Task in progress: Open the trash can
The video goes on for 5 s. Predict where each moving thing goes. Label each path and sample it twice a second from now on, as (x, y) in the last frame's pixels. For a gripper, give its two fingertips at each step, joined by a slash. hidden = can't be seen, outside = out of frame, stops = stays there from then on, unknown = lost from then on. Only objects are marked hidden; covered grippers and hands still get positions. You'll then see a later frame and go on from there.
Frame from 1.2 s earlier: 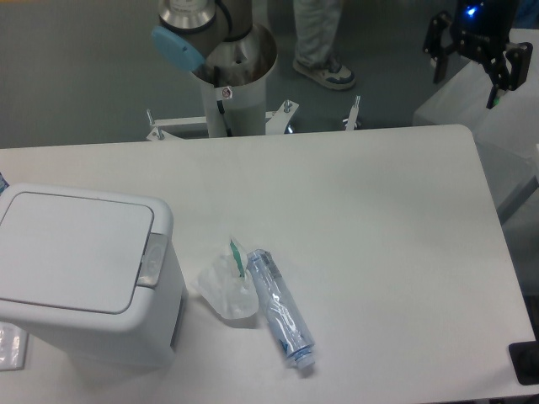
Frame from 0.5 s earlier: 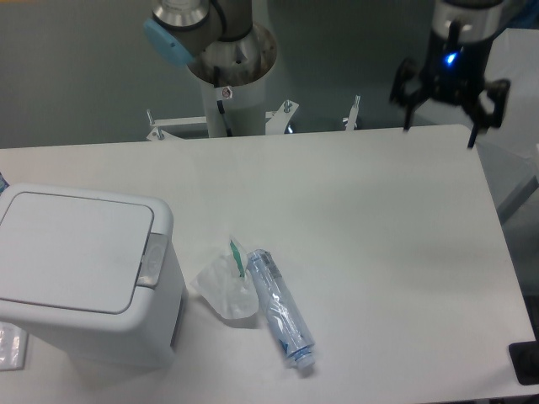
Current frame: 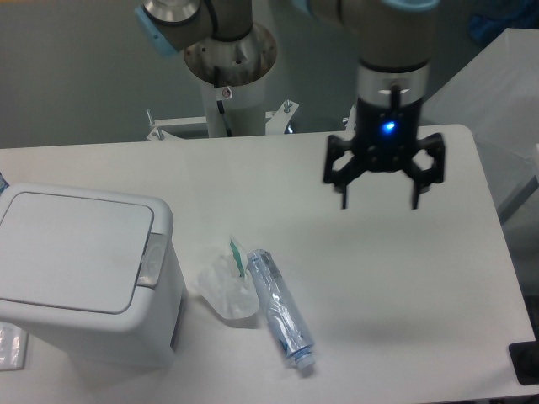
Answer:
white trash can lid: (72, 252) (72, 252) (72, 252) (72, 252) (72, 252) (72, 251) (68, 247) (63, 242) (45, 234) (28, 227) (12, 221)
gripper: (412, 208)/(346, 209) (325, 224)/(261, 233) (274, 233)/(212, 244) (241, 250)/(177, 258) (227, 256)/(162, 262) (222, 259)/(156, 266) (222, 261)/(157, 268) (223, 263)/(158, 269) (223, 264)/(157, 270) (306, 239)/(242, 255) (425, 209)/(359, 218)

